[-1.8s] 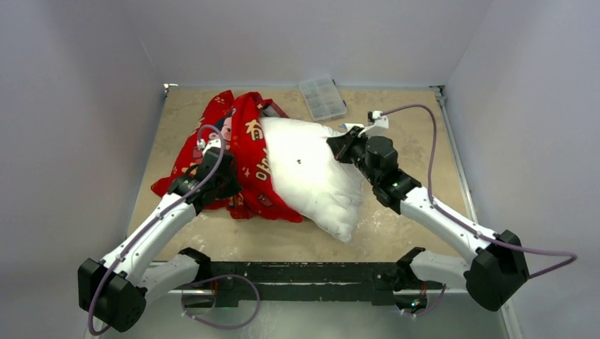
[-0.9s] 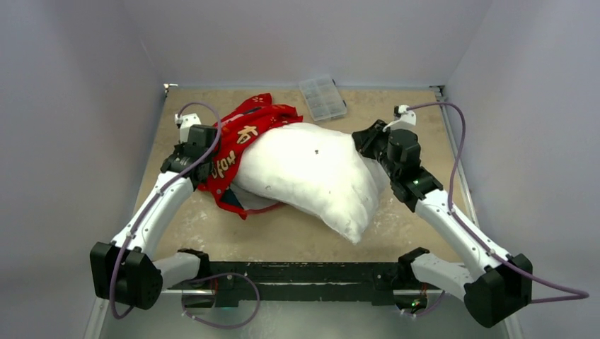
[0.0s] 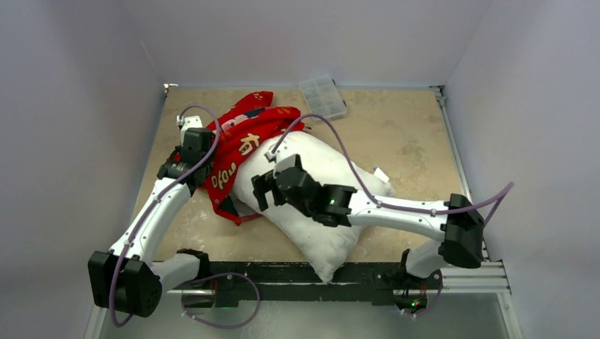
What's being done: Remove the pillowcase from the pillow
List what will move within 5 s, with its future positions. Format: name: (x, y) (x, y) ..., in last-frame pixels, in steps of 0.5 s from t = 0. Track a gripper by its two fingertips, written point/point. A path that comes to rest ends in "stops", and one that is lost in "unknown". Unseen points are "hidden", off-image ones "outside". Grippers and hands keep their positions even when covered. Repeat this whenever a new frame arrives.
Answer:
white pillow: (298, 191) (300, 192) (302, 189) (314, 182) (311, 185) (309, 188) (309, 188) (304, 173) (295, 173) (292, 181) (291, 183)
red patterned pillowcase: (237, 153) (236, 153) (237, 153) (243, 155) (241, 159) (238, 162) (237, 165) (226, 179) (211, 188) (207, 184) (205, 181)
robot's left gripper: (194, 164)/(196, 164) (195, 166)/(197, 165) (194, 167)/(196, 166) (194, 165)/(195, 165) (188, 153)/(213, 146) (250, 117)/(275, 119) (272, 124)/(290, 130) (237, 117)/(239, 117) (193, 104)/(195, 104) (229, 111)/(231, 112) (227, 117)/(229, 117)
robot's right gripper: (255, 191)/(281, 176) (255, 196)/(280, 186) (277, 177)/(278, 177) (307, 158)/(307, 158) (298, 171)/(298, 170) (289, 183)/(290, 182) (285, 188)/(285, 188) (293, 180)/(293, 180) (291, 180)/(292, 180) (275, 145)/(300, 133) (253, 138)/(277, 126)

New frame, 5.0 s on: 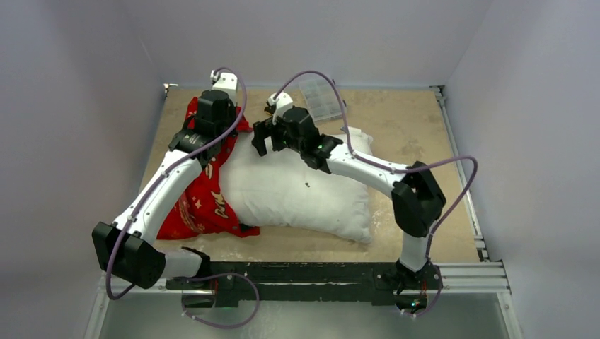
white pillow: (291, 184) (292, 182) (313, 184) (348, 163) (357, 163) (365, 161) (399, 157) (423, 162) (436, 168) stops
red patterned pillowcase: (204, 181) (204, 181) (221, 183) (239, 166) (237, 177) stops
robot's left gripper: (227, 117)/(229, 117) (223, 119)/(226, 119) (204, 121)/(206, 121) (187, 129)/(189, 128) (177, 132)/(180, 131) (191, 129)/(218, 125) (172, 149)/(202, 142) (161, 151)/(193, 140) (160, 153)/(193, 141) (155, 163)/(188, 150) (155, 178)/(187, 165)
robot's right gripper: (253, 142)/(276, 129) (261, 144)/(262, 144) (291, 141)/(291, 141) (341, 124)/(341, 124) (350, 125)/(351, 125) (364, 120)/(364, 120) (404, 112)/(405, 113) (423, 121)/(425, 130) (434, 102)/(441, 131) (472, 105)/(483, 130) (486, 141)/(499, 155)

